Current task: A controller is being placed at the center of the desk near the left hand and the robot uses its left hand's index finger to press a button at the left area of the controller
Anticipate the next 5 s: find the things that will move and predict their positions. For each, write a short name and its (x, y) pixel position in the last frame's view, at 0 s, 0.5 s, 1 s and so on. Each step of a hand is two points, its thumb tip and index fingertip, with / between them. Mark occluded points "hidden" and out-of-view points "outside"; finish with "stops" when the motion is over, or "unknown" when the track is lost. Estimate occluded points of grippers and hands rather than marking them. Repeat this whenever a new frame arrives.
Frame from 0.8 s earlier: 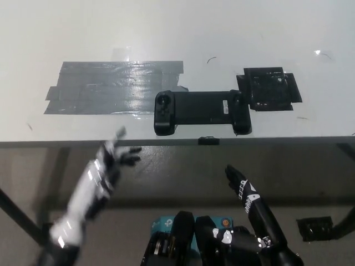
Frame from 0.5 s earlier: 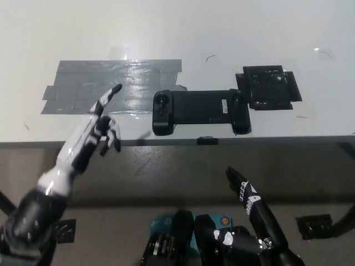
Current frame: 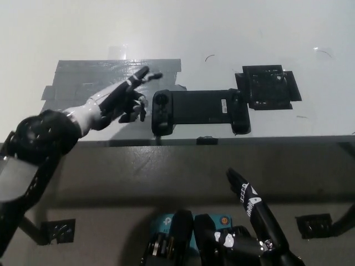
left robot hand: (147, 68)/(161, 75) (155, 81)/(163, 99) (158, 88)/(163, 113) (152, 81)/(160, 109) (146, 67)/(158, 101) (144, 61)/(159, 98) (147, 67)/(161, 103) (146, 72)/(160, 107) (148, 75)/(160, 109) (150, 74)/(162, 108) (153, 76)/(163, 108)
right robot hand: (205, 234)/(230, 169) (206, 234)/(231, 167) (207, 233)/(232, 165) (206, 231)/(231, 163) (205, 228)/(230, 159) (206, 225)/(230, 156) (205, 223)/(229, 154) (205, 222)/(230, 153) stops

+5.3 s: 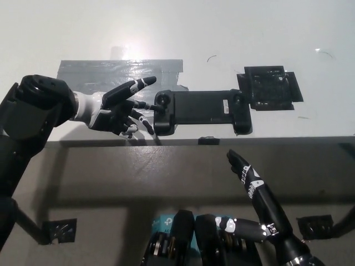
left robot hand: (155, 79)/(164, 110) (157, 86)/(168, 115) (157, 104)/(182, 131) (175, 113)/(203, 132) (160, 182)/(192, 179) (154, 210)/(172, 195) (154, 217)/(156, 196) (155, 227)/(153, 187) (158, 235)/(154, 191) (157, 234)/(150, 192) (157, 235)/(157, 196)
right robot hand: (206, 218)/(230, 150) (206, 219)/(230, 151) (207, 224)/(231, 156) (207, 223)/(230, 156) (206, 223)/(230, 156) (210, 241)/(234, 174) (212, 256)/(237, 191) (211, 253)/(237, 186) (211, 251)/(239, 185) (210, 249)/(237, 182) (207, 245)/(235, 178)

